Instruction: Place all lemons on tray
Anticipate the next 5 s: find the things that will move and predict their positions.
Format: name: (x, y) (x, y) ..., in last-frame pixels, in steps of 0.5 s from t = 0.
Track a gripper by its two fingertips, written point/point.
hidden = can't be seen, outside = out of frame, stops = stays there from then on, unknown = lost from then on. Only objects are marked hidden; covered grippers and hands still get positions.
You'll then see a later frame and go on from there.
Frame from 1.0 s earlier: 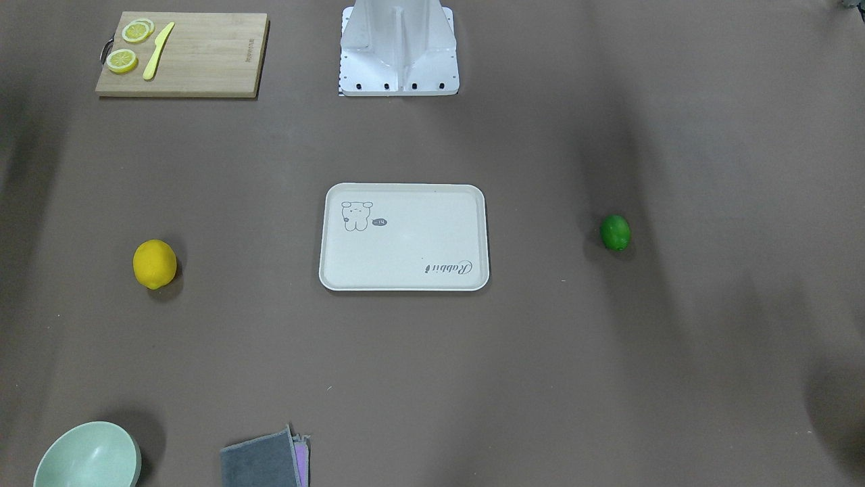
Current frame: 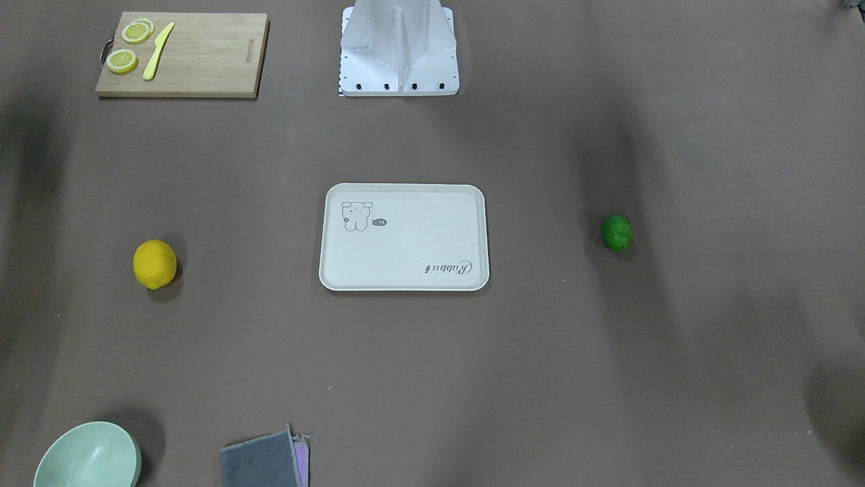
yellow lemon: (154, 264) (154, 264) (154, 264) (154, 264) (154, 265) (154, 266) (181, 270) (219, 267) (265, 254) (310, 241) (340, 234)
green lime: (615, 231) (615, 231) (615, 231) (615, 231) (616, 232) (616, 233) (617, 233) (602, 232) (567, 226) (531, 221) (493, 219)
robot's left gripper: outside outside (851, 216)/(803, 219) (755, 223)/(710, 228) (671, 222)/(626, 223) (650, 225)/(607, 225) (642, 226)/(600, 227) (632, 228)/(602, 228) (625, 222)/(603, 222) (584, 212)/(561, 208) (480, 218)/(457, 210)
robot's right gripper: outside (39, 234)/outside (127, 254)/(73, 260) (165, 261)/(113, 269) (172, 257)/(121, 265) (171, 258)/(130, 264) (182, 260)/(148, 266) (244, 261)/(213, 276) (312, 256)/(286, 278) (340, 224)/(315, 243) (348, 218)/(323, 233)

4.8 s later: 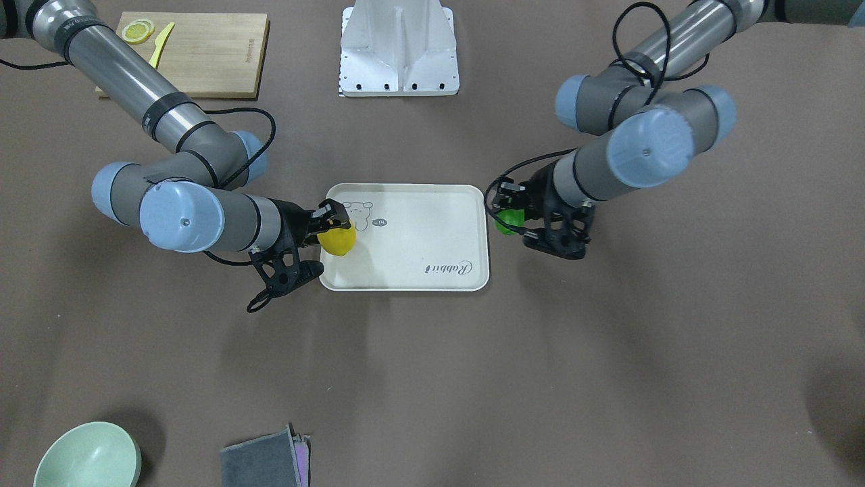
green lime: (510, 218) (468, 220) (442, 221) stops
robot's left gripper: (516, 215)/(492, 208) (457, 220)/(435, 212) (461, 223)/(429, 213) (526, 235)/(481, 228) (638, 218)/(583, 220) (841, 201)/(773, 205) outside outside outside outside outside
robot's right gripper: (346, 220)/(321, 235) (351, 217)/(325, 233) (345, 221)/(306, 244) (282, 242)/(243, 266) (171, 232)/(135, 254) (95, 235)/(53, 254) outside outside outside outside outside

